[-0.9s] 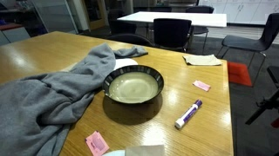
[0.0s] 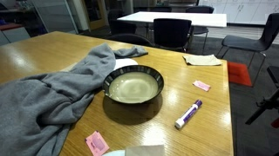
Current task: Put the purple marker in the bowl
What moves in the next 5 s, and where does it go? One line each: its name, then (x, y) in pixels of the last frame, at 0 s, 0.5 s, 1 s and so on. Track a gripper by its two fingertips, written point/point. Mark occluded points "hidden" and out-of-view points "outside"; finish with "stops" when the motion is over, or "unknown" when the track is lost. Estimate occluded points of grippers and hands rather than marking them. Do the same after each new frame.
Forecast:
purple marker: (188, 114) (188, 114) (188, 114) (188, 114) (188, 114) (188, 114) (188, 114) (188, 114) (188, 114) (189, 114) (194, 118)
gripper: outside outside outside (196, 36)/(235, 51) (192, 66)/(231, 86) (192, 83)/(226, 104) (189, 94)/(222, 115) (184, 99)/(216, 121) (183, 105)/(211, 125) (185, 111)/(205, 125) (189, 117)/(196, 121)

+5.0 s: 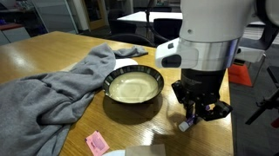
purple marker: (194, 118) (191, 100) (184, 75) (176, 45) (163, 35) (145, 45) (137, 59) (134, 71) (135, 87) stops
gripper: (189, 117)/(196, 121) (184, 104)/(190, 109) (179, 68)/(184, 72) (172, 37)/(174, 41) (158, 27)/(158, 30) (141, 42)/(140, 45) (134, 56)/(132, 60) (130, 67)/(128, 71) (132, 66)/(126, 79) (142, 50)/(131, 66) (165, 25)/(159, 41)

